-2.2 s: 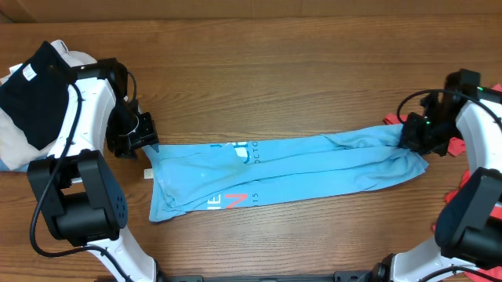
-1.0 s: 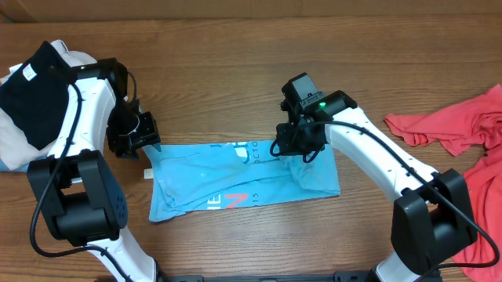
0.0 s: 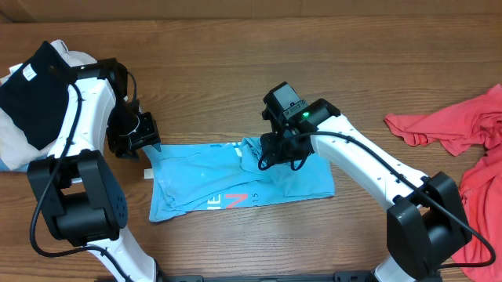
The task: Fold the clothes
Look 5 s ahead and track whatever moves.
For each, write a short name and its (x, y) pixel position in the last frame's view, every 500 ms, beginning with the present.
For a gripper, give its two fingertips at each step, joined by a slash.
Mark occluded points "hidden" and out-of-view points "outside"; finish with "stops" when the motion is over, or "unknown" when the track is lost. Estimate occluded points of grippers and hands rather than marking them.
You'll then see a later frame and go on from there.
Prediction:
light blue printed T-shirt: (239, 174) (239, 174) (239, 174) (239, 174) (239, 174) (239, 174) (240, 174) (229, 170) (196, 161) (172, 150) (188, 155)
robot's left gripper: (140, 158)/(160, 150) (140, 158)/(160, 150) (140, 158)/(160, 150) (140, 158)/(160, 150) (140, 158)/(160, 150) (140, 168)/(165, 157) (153, 184)/(175, 176) (167, 178)/(168, 178) (121, 140)/(122, 139) (120, 118)/(121, 117) (198, 125)/(200, 125)
robot's right gripper: (265, 159)/(280, 156) (285, 161)/(301, 157) (286, 172)/(291, 171) (260, 197)/(269, 192) (268, 179)/(279, 173) (302, 147)/(319, 143) stops

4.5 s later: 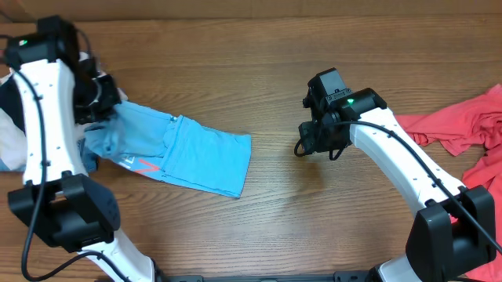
light blue printed T-shirt: (172, 150) (188, 155) (205, 161) stops
robot's left gripper: (120, 118)/(121, 117) (198, 125)/(200, 125) (214, 134)/(220, 135) (214, 134)/(220, 135) (177, 115)/(184, 115) (184, 129)/(191, 128) (199, 133)/(208, 132) (207, 139)/(211, 139) (208, 135)/(216, 134) (207, 131)/(219, 129) (211, 141)/(218, 140)
robot's right gripper: (303, 147)/(322, 143) (304, 147)/(322, 144) (303, 153)/(322, 150) (303, 153)/(322, 149) (296, 148)/(315, 145) stops

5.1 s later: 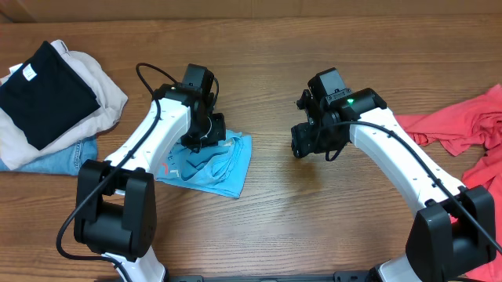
robot's left gripper: (215, 142)/(216, 142) (246, 136)/(247, 136) (254, 144)/(259, 143) (177, 119)/(186, 116) (137, 144)/(149, 138) (141, 156)/(153, 150) (143, 154)/(156, 147) stops
robot's right gripper: (294, 149)/(315, 145) (294, 149)/(315, 145) (294, 149)/(315, 145) (278, 149)/(299, 141) (211, 190)/(228, 173) (208, 176)/(222, 165) (209, 184)/(222, 173) (230, 191)/(235, 189) (230, 187)/(245, 181) (200, 181)/(214, 169) (197, 183)/(209, 173)

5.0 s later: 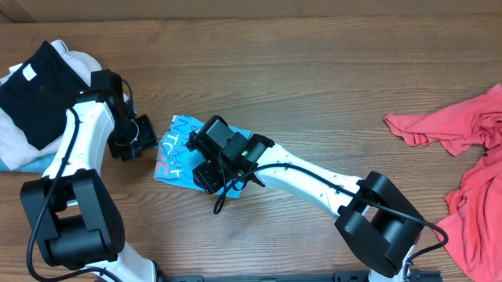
light blue printed T-shirt: (203, 157) (203, 157) (205, 158) (207, 159) (209, 160) (209, 160) (209, 160) (209, 160) (209, 160) (211, 160) (214, 159)
robot's left gripper: (143, 154)/(156, 147) (143, 154)/(156, 147) (143, 154)/(156, 147) (142, 154)/(156, 146) (143, 153)/(157, 146) (155, 149)/(169, 142) (171, 161)/(185, 156) (172, 169)/(186, 164) stops
robot's right gripper: (197, 183)/(209, 173) (204, 182)/(209, 178) (212, 176)/(212, 176) (240, 165)/(240, 165) (236, 185)/(246, 181) (234, 149)/(241, 146) (225, 152)/(233, 149) (227, 150)/(234, 147) (226, 148)/(237, 144) (225, 138)/(230, 136) (233, 142)/(233, 142)

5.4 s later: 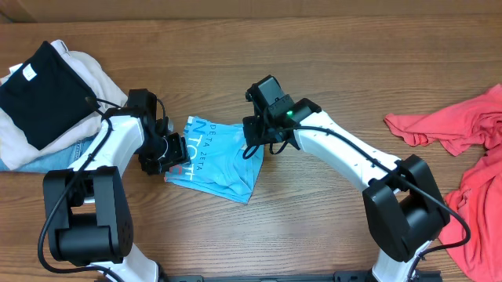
light blue printed T-shirt: (217, 158) (217, 160) (217, 160) (217, 160) (221, 164) (224, 167) stops
robot's left gripper: (169, 169)/(189, 161) (169, 169)/(189, 161) (169, 169)/(189, 161) (169, 169)/(189, 161) (169, 169)/(189, 161) (168, 176)/(188, 169) (169, 186)/(178, 183) (173, 169)/(194, 161) (192, 188)/(210, 178) (197, 181)/(209, 174) (206, 184)/(218, 175)
robot's right gripper: (252, 134)/(252, 134) (247, 149)/(254, 148) (241, 167)/(250, 166) (228, 185)/(235, 183) (249, 203)/(250, 203) (262, 202)/(266, 201) (269, 197)/(269, 197) (251, 169)/(262, 165) stops

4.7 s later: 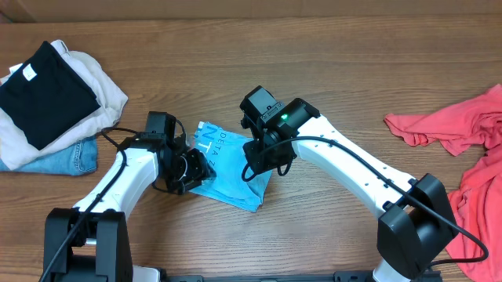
light blue printed T-shirt: (225, 167) (225, 167) (225, 167) (225, 167) (220, 178) (218, 180) (220, 182) (228, 186) (236, 191) (245, 181) (247, 180)
robot's left gripper: (201, 183)/(214, 175) (204, 186)/(216, 178) (201, 184)/(210, 179) (204, 185)/(204, 184) (193, 205)/(196, 204) (188, 170)/(197, 166) (187, 144)/(195, 142) (183, 181)/(191, 179) (187, 201)/(191, 200) (189, 157)/(206, 153) (207, 144)/(226, 138)
robot's right gripper: (252, 168)/(264, 164) (252, 168)/(264, 164) (252, 168)/(264, 164) (252, 168)/(264, 164) (253, 169)/(265, 165) (248, 177)/(259, 173) (231, 201)/(245, 195) (257, 215)/(272, 212) (272, 176)/(286, 173) (279, 151)/(295, 145) (281, 149)/(298, 144)

